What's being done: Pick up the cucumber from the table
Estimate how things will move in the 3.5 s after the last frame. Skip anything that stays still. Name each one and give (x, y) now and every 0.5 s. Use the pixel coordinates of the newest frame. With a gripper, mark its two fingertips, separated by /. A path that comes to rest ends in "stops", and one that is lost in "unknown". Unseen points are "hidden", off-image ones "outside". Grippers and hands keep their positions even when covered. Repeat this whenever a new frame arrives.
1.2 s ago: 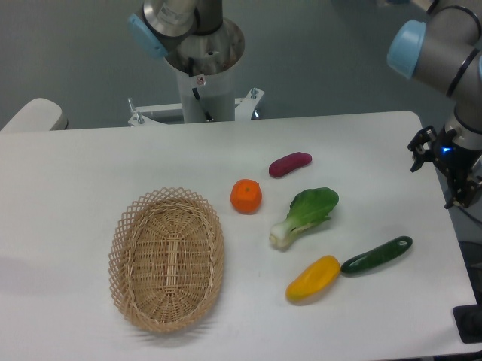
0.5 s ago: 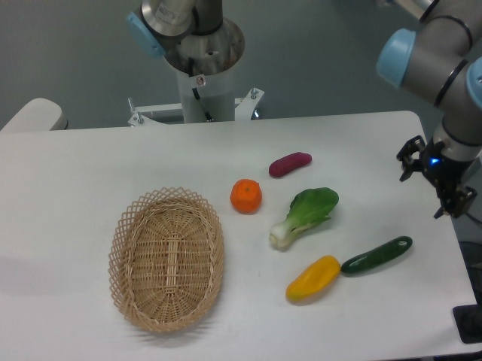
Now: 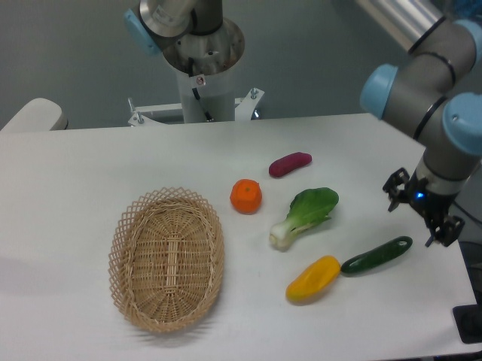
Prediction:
dark green cucumber: (377, 256) (377, 256) (377, 256) (381, 256) (385, 256) (389, 256) (353, 248) (299, 244)
gripper: (428, 243)/(394, 212) (420, 261)/(388, 230) (418, 266)/(387, 237) (407, 265)/(377, 237) (397, 256)/(390, 250) (409, 248)/(402, 241) (381, 241)/(373, 234) (313, 230)/(306, 223)

